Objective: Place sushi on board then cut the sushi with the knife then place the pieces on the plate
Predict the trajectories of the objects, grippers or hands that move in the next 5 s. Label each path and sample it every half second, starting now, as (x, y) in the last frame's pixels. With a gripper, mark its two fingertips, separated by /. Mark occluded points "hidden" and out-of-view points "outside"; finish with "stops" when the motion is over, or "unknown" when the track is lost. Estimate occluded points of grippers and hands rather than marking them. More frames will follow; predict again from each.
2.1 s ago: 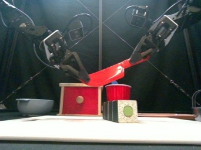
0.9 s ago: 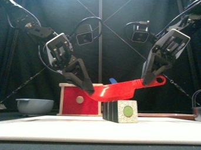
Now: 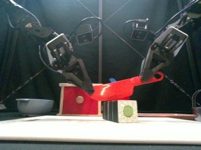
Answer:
red plastic knife: (122, 87) (122, 87) (122, 88) (122, 91) (124, 99) (126, 108) (126, 100) (126, 93) (125, 85) (126, 87) (127, 90)
robot's left gripper: (87, 80)/(86, 77) (87, 79)/(86, 76) (87, 79)/(86, 76) (87, 81)/(86, 78) (87, 87)/(86, 85) (88, 94)/(88, 92) (89, 95)/(89, 93) (91, 82)/(91, 80) (90, 71)/(89, 68) (89, 75)/(88, 72) (89, 78)/(88, 75)
robot's right gripper: (140, 73)/(139, 75) (140, 74)/(139, 75) (140, 74)/(139, 76) (140, 78)/(139, 79) (143, 88)/(142, 89) (144, 98)/(143, 98) (140, 97)/(139, 98) (139, 88)/(138, 89) (141, 74)/(140, 75) (143, 74)/(142, 76) (145, 79)/(144, 81)

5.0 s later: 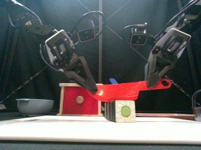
red plastic knife: (127, 90) (128, 99) (129, 108) (129, 108) (128, 107) (127, 90) (128, 86) (130, 88) (131, 90) (133, 101) (134, 108)
robot's left gripper: (89, 78)/(88, 75) (89, 86)/(88, 83) (89, 92)/(88, 90) (90, 93)/(89, 90) (90, 93)/(90, 91) (92, 74)/(92, 71) (91, 71)/(89, 67) (90, 75)/(89, 71) (90, 77)/(88, 74) (88, 89)/(87, 85) (86, 92)/(85, 89)
robot's right gripper: (145, 79)/(144, 81) (148, 88)/(146, 89) (149, 96)/(148, 97) (147, 96)/(146, 97) (146, 95)/(145, 96) (143, 76)/(142, 77) (150, 70)/(148, 72) (151, 72)/(149, 74) (152, 77)/(151, 79) (156, 88)/(154, 89) (159, 94)/(157, 96)

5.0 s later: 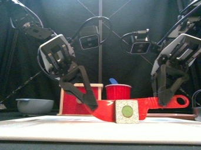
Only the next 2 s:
red plastic knife: (134, 108) (135, 108) (137, 83) (138, 65) (144, 65)
robot's left gripper: (86, 92)/(85, 89) (85, 92)/(84, 88) (91, 67)/(89, 62) (100, 59)/(98, 55) (105, 57)/(103, 48)
robot's right gripper: (159, 94)/(157, 96) (161, 93)/(159, 95) (158, 72)/(156, 74) (158, 53)/(156, 55) (164, 55)/(162, 58)

